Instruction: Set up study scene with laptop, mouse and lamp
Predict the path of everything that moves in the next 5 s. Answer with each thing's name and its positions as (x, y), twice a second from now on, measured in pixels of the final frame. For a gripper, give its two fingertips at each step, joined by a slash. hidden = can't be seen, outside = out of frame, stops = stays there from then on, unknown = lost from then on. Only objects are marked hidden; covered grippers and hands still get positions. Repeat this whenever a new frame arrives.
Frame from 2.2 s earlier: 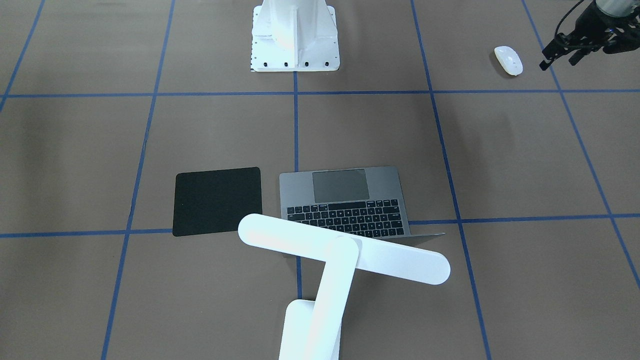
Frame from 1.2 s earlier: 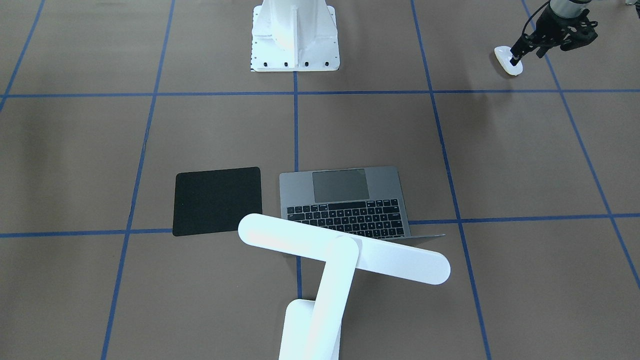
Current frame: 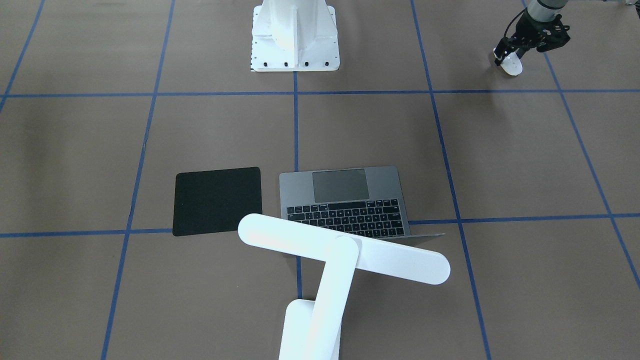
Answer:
white computer mouse: (508, 60) (504, 56) (496, 55) (460, 69) (423, 84) (384, 100) (326, 128) (269, 156) (242, 172) (225, 186) (224, 196)
robot's left gripper: (516, 59)/(497, 64) (513, 59)/(499, 64) (502, 51)/(487, 54) (479, 53)/(464, 55) (445, 76)/(428, 75) (390, 100)/(370, 97) (330, 131)/(308, 128) (283, 156)/(259, 154) (250, 174)/(226, 173) (236, 187)/(212, 187) (236, 198)/(212, 198)

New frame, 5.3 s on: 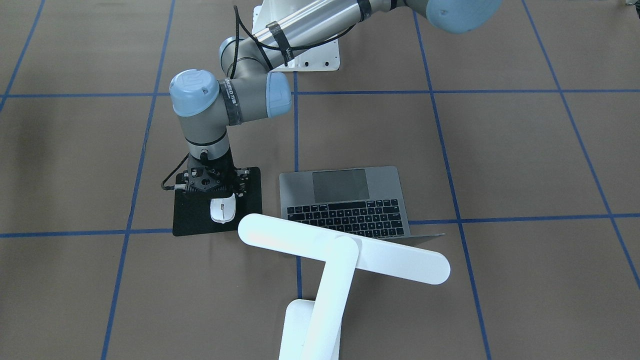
robot's left gripper: (238, 201)/(213, 202) (241, 203)/(218, 204) (243, 202)/(219, 204) (245, 201)/(217, 203) (250, 196)/(211, 197) (338, 178)/(300, 173) (483, 161)/(446, 150) (633, 158)/(595, 145) outside stops

